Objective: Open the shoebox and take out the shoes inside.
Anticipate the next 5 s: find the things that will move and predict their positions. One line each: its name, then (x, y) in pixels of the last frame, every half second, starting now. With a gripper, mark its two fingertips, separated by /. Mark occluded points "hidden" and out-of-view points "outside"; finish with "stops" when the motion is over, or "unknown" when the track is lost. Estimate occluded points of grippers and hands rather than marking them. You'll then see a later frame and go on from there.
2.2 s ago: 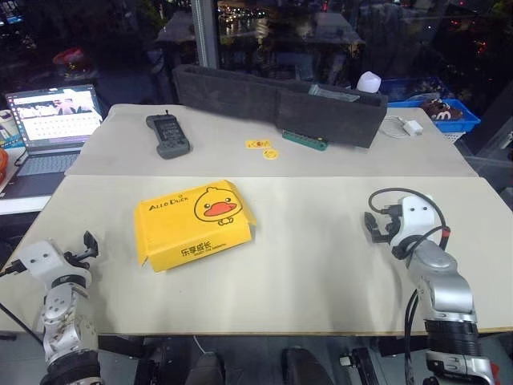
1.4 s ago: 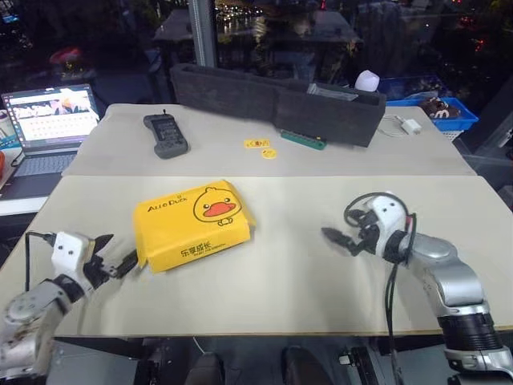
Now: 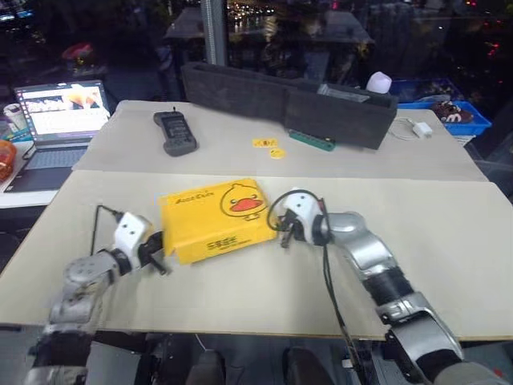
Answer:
yellow duck shoebox: (219, 221) (241, 217) (250, 217) (253, 217) (253, 217) (253, 217) (255, 217) (256, 216) (253, 213) (249, 209) (248, 209)
left gripper: (168, 232)/(169, 235) (187, 230)/(188, 232) (191, 232)/(192, 234) (180, 242)/(181, 244) (181, 253)/(181, 256) (183, 269)/(184, 271) (184, 265)/(185, 268) (186, 262)/(187, 264) (186, 258)/(188, 260) (189, 257)/(191, 260) (192, 258)/(193, 261)
right gripper: (277, 224)/(277, 219) (301, 227)/(302, 222) (316, 233)/(317, 230) (322, 244)/(323, 241) (293, 256)/(294, 253) (266, 259)/(267, 256) (269, 255)/(270, 252) (272, 252)/(274, 249) (281, 237)/(282, 233) (293, 166)/(296, 163) (267, 173)/(280, 156)

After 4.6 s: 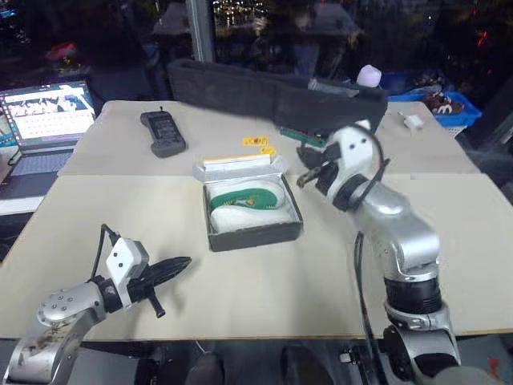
green shoe with white sole: (248, 218) (248, 218) (248, 218) (248, 218) (248, 217) (246, 194) (271, 168) (366, 168) (387, 203) (387, 208) (389, 208)
left gripper: (190, 257)/(192, 260) (192, 258)/(194, 261) (197, 259)/(198, 261) (201, 259)/(202, 261) (202, 258)/(203, 261) (202, 244)/(204, 247) (203, 234)/(204, 237) (203, 233)/(205, 236) (201, 226)/(203, 229) (196, 223)/(197, 226) (195, 222)/(196, 225)
right gripper: (297, 150)/(299, 147) (260, 179)/(276, 158) (249, 201)/(261, 178) (239, 224)/(247, 197) (240, 224)/(247, 208) (242, 198)/(250, 183) (267, 168)/(276, 155) (353, 170)/(360, 161) (367, 210)/(381, 199) (345, 202)/(363, 186) (289, 204)/(299, 184)

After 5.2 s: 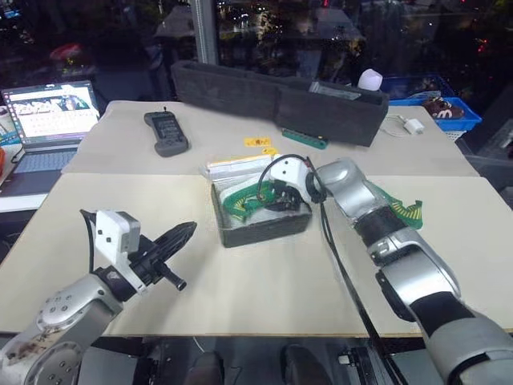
yellow duck shoebox: (259, 205) (256, 203) (253, 203) (243, 206) (238, 213) (242, 217) (251, 217) stops
green shoe with white sole: (255, 197) (251, 197) (248, 197) (239, 202) (230, 206) (227, 169) (325, 156) (357, 216) (363, 220) (370, 224) (374, 226)
left gripper: (195, 222)/(196, 225) (193, 227)/(195, 229) (191, 231)/(192, 233) (187, 235)/(188, 237) (188, 233)/(189, 236) (189, 236)/(191, 238) (202, 225)/(204, 228) (213, 236)/(215, 239) (200, 229)/(202, 232) (187, 222)/(190, 224) (159, 205)/(163, 206)
right gripper: (265, 208)/(271, 186) (265, 187)/(272, 164) (270, 195)/(274, 175) (261, 189)/(265, 178) (256, 190)/(259, 184) (261, 156)/(264, 150) (358, 170)/(361, 166) (386, 233)/(388, 229) (387, 218)/(393, 210) (388, 204)/(399, 192) (374, 204)/(396, 192)

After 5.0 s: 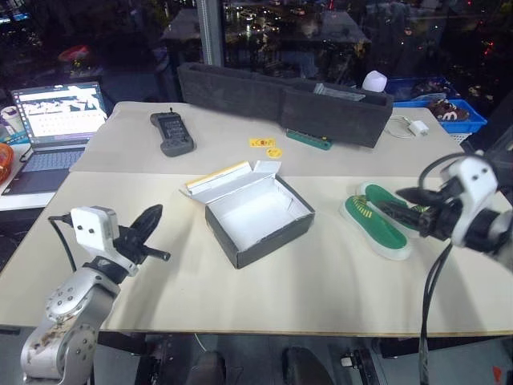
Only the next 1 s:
left gripper: (159, 205)/(163, 206) (111, 223)/(115, 224) (115, 221)/(119, 221)
right gripper: (374, 204)/(396, 192) (434, 203)/(465, 201) (423, 219)/(454, 214)

